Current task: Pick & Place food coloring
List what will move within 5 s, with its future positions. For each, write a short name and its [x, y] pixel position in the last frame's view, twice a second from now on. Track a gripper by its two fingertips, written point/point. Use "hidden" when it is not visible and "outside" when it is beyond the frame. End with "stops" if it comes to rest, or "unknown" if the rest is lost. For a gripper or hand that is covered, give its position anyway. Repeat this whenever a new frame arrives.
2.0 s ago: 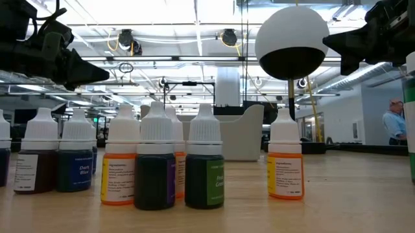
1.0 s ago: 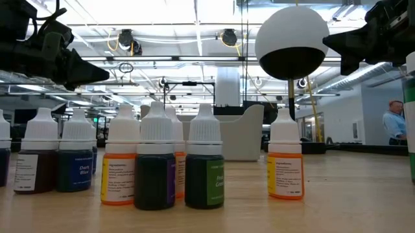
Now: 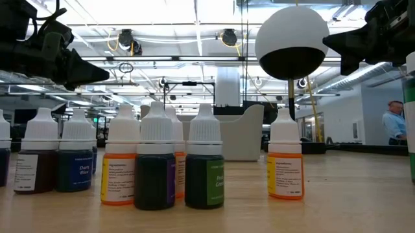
robot's left gripper: [110, 76]/[110, 75] [110, 76]/[110, 75] [110, 76]/[110, 75] [110, 76]/[110, 75] [110, 76]/[110, 75] [110, 76]/[110, 75] [110, 76]/[110, 75] [110, 76]/[110, 75] [111, 71]/[111, 69] [111, 61]/[111, 59] [111, 63]/[111, 61]
robot's right gripper: [325, 54]/[325, 54] [325, 54]/[325, 54] [325, 54]/[325, 54] [325, 54]/[325, 54] [325, 54]/[325, 54] [325, 54]/[325, 54] [325, 54]/[325, 54] [325, 54]/[325, 54] [326, 54]/[325, 54] [327, 38]/[327, 38] outside

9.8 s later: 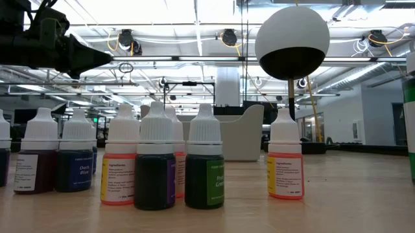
purple food coloring bottle: hidden hidden [187, 53] [171, 91] [170, 115] [169, 116] stops
robot's right gripper: outside outside [177, 31]/[181, 34] [165, 78]/[170, 80] [165, 101]/[170, 102] [165, 106]/[170, 106] [162, 114]/[166, 115] [161, 116]/[166, 117] [159, 106]/[168, 109] [208, 9]/[212, 16] outside

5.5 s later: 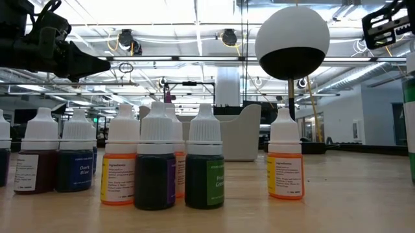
black food coloring bottle: hidden hidden hidden hidden hidden hidden hidden hidden hidden [373, 59] [336, 51]
robot's right gripper: outside [408, 13]/[407, 13] outside outside outside outside outside outside outside outside/[406, 18] [328, 21]/[321, 27]

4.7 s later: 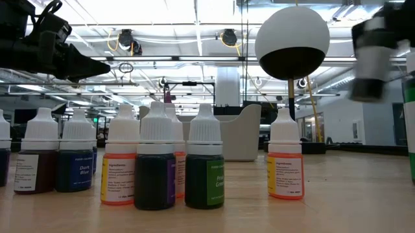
black food coloring bottle: [373, 59] [318, 47] [257, 33] [210, 41] [187, 69] [173, 97] [165, 113] [163, 120] stops
robot's left gripper: [111, 69]/[111, 68] [111, 71]/[110, 70] [111, 72]/[110, 71] [110, 75]/[110, 74] [111, 74]/[110, 73] [111, 74]/[110, 73] [111, 75]/[111, 74] [111, 75]/[111, 74] [110, 78]/[109, 77] [115, 97]/[114, 97] [131, 104]/[131, 103]
robot's right gripper: [374, 17]/[357, 26] [317, 16]/[310, 22] outside [198, 2]/[200, 8] [165, 48]/[170, 52] [158, 82]/[164, 83] [155, 107]/[161, 109] [147, 107]/[158, 110] [165, 60]/[172, 63] [226, 67]/[226, 67] [274, 99]/[274, 99]

